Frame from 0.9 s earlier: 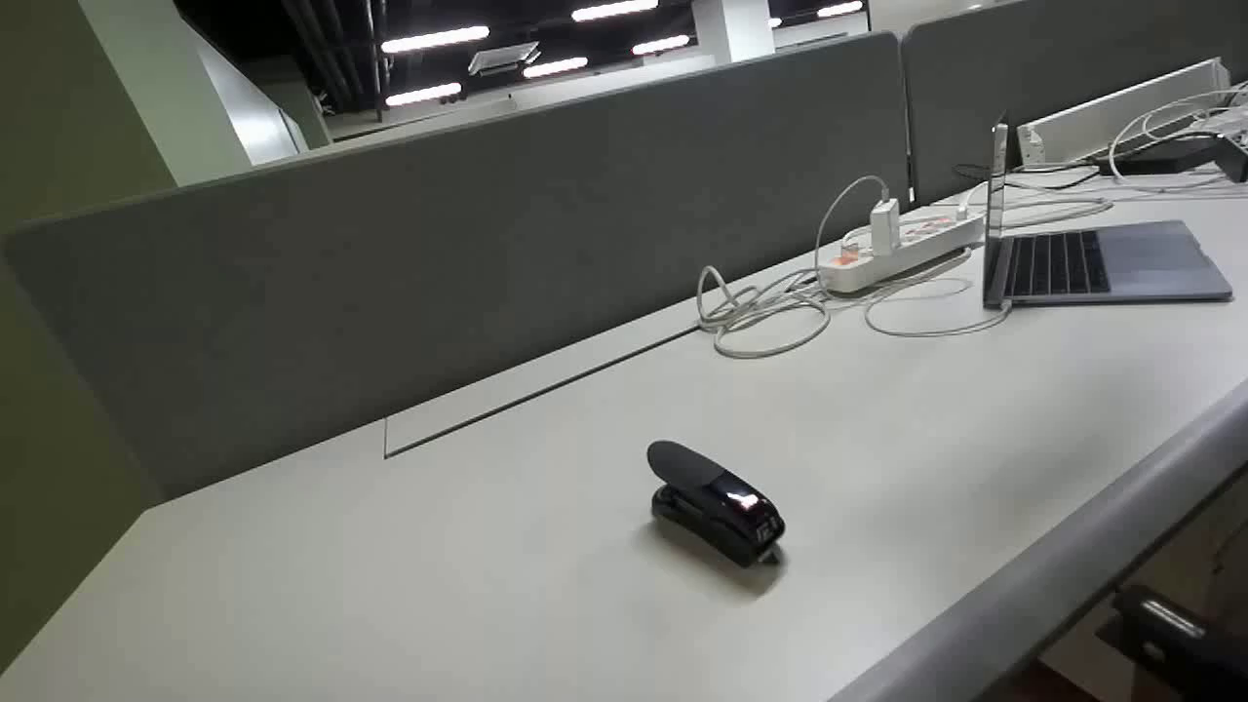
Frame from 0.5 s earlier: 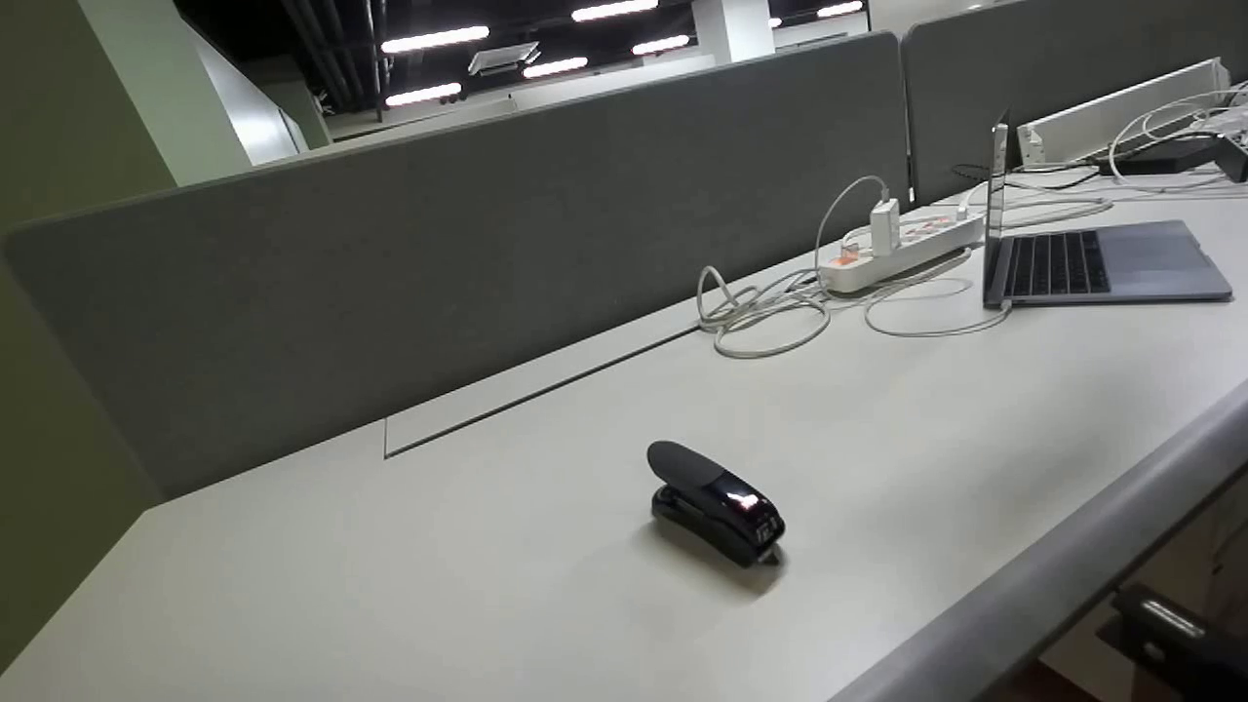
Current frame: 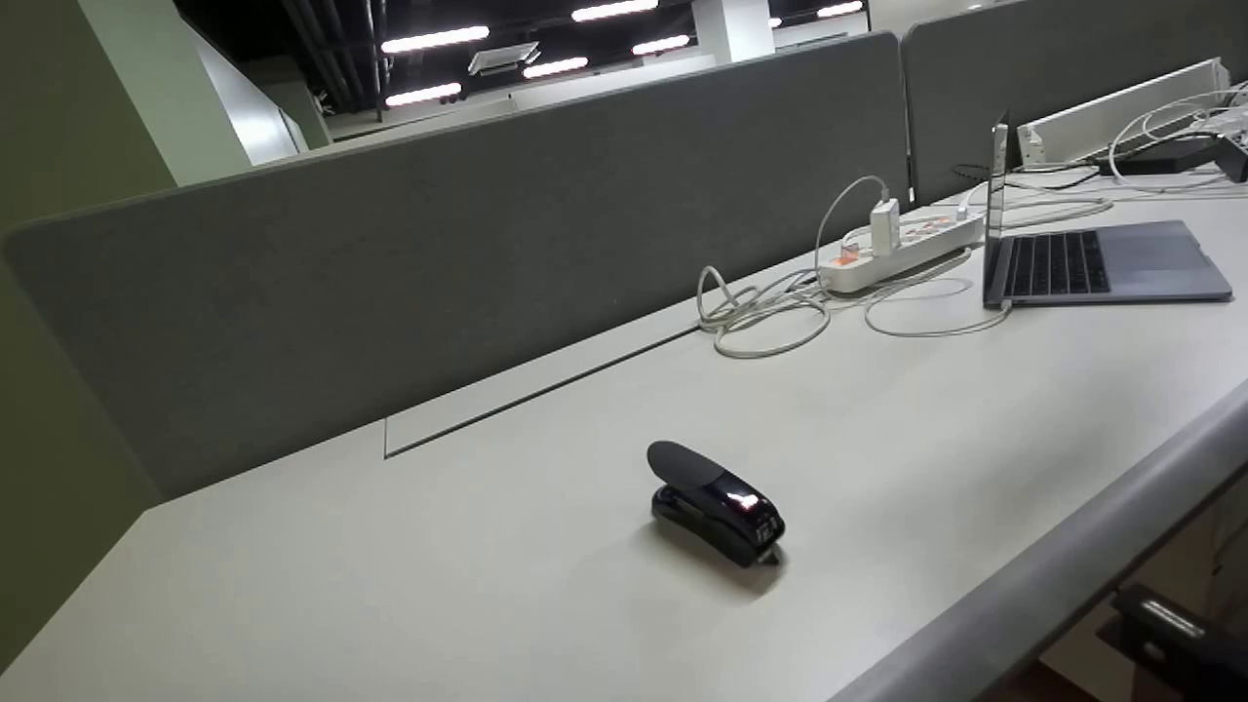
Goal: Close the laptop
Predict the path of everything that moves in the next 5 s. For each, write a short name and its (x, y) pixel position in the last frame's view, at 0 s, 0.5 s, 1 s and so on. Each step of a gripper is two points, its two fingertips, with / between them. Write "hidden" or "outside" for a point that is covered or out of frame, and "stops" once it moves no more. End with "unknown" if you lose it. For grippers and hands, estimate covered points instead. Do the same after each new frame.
black robot gripper: outside (889, 27)/(946, 16) (891, 64)/(924, 54) (903, 81)/(927, 70) (924, 88)/(944, 77) (945, 100)/(959, 90) (965, 112)/(975, 104) (980, 127)/(992, 115) (993, 140)/(1011, 125) (1028, 137)/(1051, 124) (1056, 155)/(1083, 142)

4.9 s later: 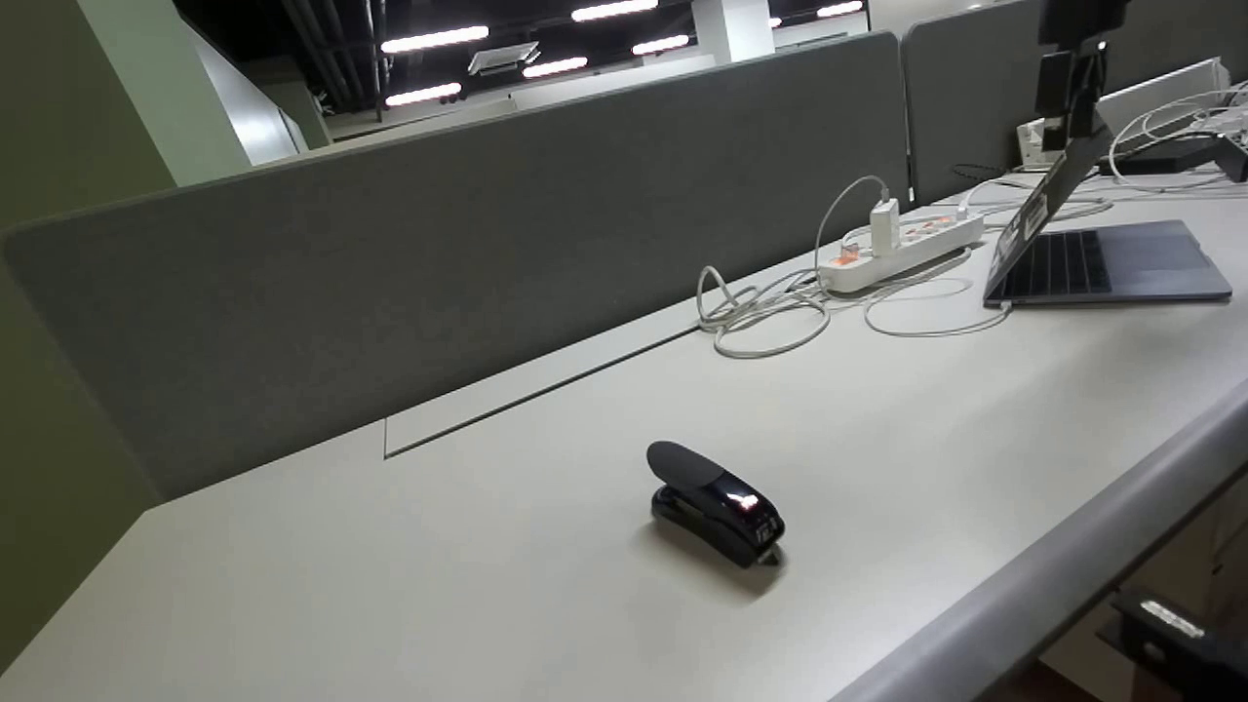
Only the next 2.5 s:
gray laptop with stickers: (1094, 238) (1101, 240) (1104, 247) (1106, 255) stops
black robot gripper: (1053, 150)/(1080, 136) (1079, 190)/(1104, 177) (1096, 222)/(1122, 205) (1112, 253)/(1140, 232) (1129, 285)/(1158, 259) (1144, 270)/(1180, 248)

